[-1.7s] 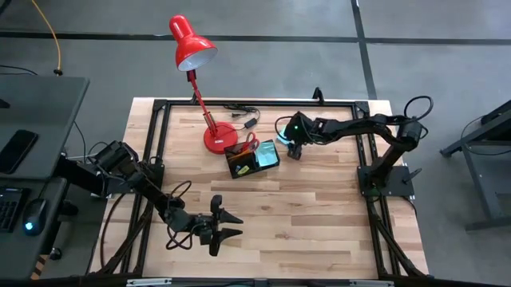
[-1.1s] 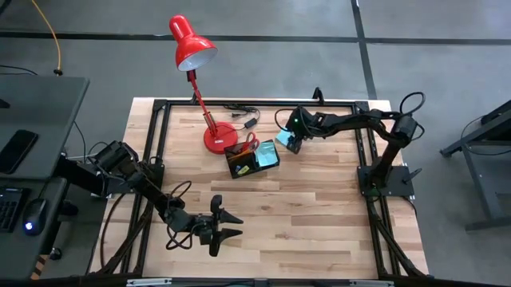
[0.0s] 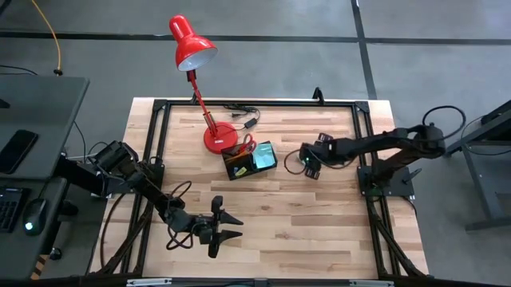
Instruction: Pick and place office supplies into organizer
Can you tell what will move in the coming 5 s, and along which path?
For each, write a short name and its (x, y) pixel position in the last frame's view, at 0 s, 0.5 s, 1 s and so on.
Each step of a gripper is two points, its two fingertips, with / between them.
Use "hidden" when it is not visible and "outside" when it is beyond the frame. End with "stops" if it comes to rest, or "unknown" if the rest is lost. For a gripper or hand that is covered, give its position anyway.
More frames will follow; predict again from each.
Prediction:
light blue sticky note pad: hidden hidden hidden hidden (310, 153) (306, 156) (295, 156) (282, 156) (270, 155) stops
robot's right gripper: (309, 159)/(312, 151) (297, 159)/(302, 150) (298, 159)/(303, 151) (301, 161)/(306, 154) (303, 160)/(303, 160) (302, 162)/(302, 162) (291, 156)/(291, 156) (275, 163)/(275, 163) (266, 163)/(266, 163) (262, 163)/(262, 163) (262, 167)/(262, 166)

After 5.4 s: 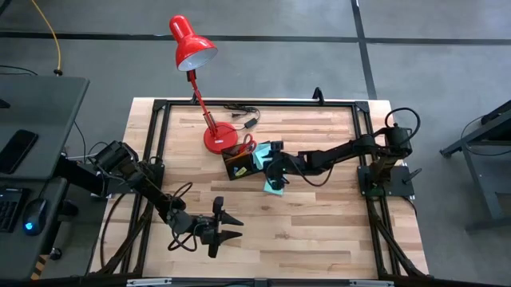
light blue sticky note pad: (274, 186) (274, 185) (273, 184) (273, 183) (274, 183) (275, 185) (277, 184) (278, 182) (274, 169) (264, 155) (263, 152)
robot's right gripper: (262, 169)/(262, 159) (264, 181)/(264, 165) (266, 192)/(270, 177) (264, 195)/(269, 181) (268, 196)/(272, 187) (272, 193)/(272, 193) (273, 194)/(273, 193) (274, 188)/(274, 188) (272, 173)/(272, 173) (261, 161)/(261, 161) (262, 159)/(262, 159)

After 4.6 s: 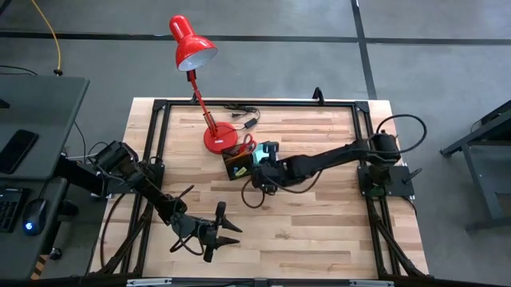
robot's right gripper: (260, 161)/(260, 161) (262, 160)/(262, 160) (261, 166)/(261, 165) (257, 169)/(258, 160) (259, 160)/(260, 152) (268, 149)/(269, 148) (266, 152)/(267, 152) (267, 155)/(267, 155) (266, 158)/(266, 158) (282, 205)/(282, 202) (280, 227)/(288, 217)

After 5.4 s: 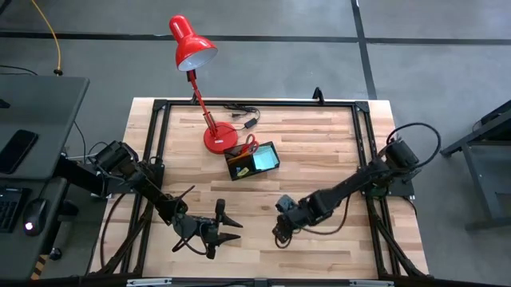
robot's left gripper: (242, 228)/(240, 237) (242, 228)/(240, 237) (243, 226)/(242, 236) (243, 226)/(242, 235) (243, 226)/(242, 236) (243, 227)/(242, 236) (243, 227)/(242, 236) (243, 225)/(242, 234) (238, 234)/(236, 244) (207, 213)/(206, 223) (207, 209)/(205, 219)
robot's right gripper: (278, 230)/(287, 221) (283, 236)/(291, 225) (285, 242)/(291, 232) (280, 236)/(287, 226) (280, 231)/(287, 222) (282, 231)/(285, 226) (282, 228)/(283, 228) (280, 222)/(280, 221) (270, 207)/(271, 206) (254, 202)/(254, 201) (241, 184)/(241, 183)

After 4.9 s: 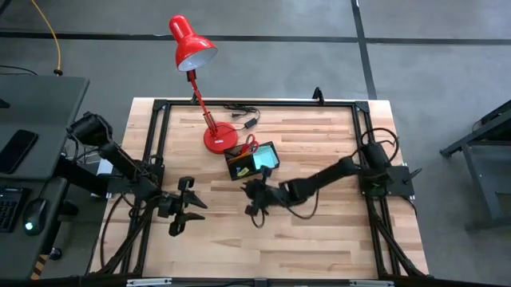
light blue sticky note pad: (264, 159) (264, 158) hidden hidden hidden hidden hidden hidden hidden (248, 171) (248, 171)
light blue sticky note pad: (264, 159) (264, 158) hidden hidden hidden hidden hidden hidden hidden (248, 171) (248, 171)
black desk organizer: (252, 161) (252, 161) (250, 160) (245, 160) (244, 160) (244, 160) (241, 161) (238, 165) (236, 170) (234, 175) (233, 176)
robot's right gripper: (242, 187)/(242, 186) (240, 170)/(240, 169) (241, 166)/(242, 166) (243, 171)/(243, 170) (241, 171)/(241, 170) (235, 168)/(236, 168) (232, 169)/(237, 167) (235, 188)/(240, 181) (239, 181)/(244, 172) (244, 197)/(247, 187) (243, 215)/(247, 203)

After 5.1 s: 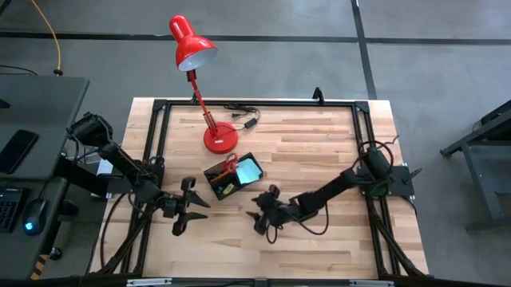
robot's right gripper: (245, 212)/(250, 201) (235, 213)/(241, 203) (239, 213)/(245, 205) (245, 210)/(245, 210) (245, 210)/(248, 205) (234, 204)/(242, 196) (235, 197)/(240, 193) (241, 196)/(241, 196) (240, 204)/(244, 200) (233, 201)/(241, 191) (236, 195)/(244, 186)

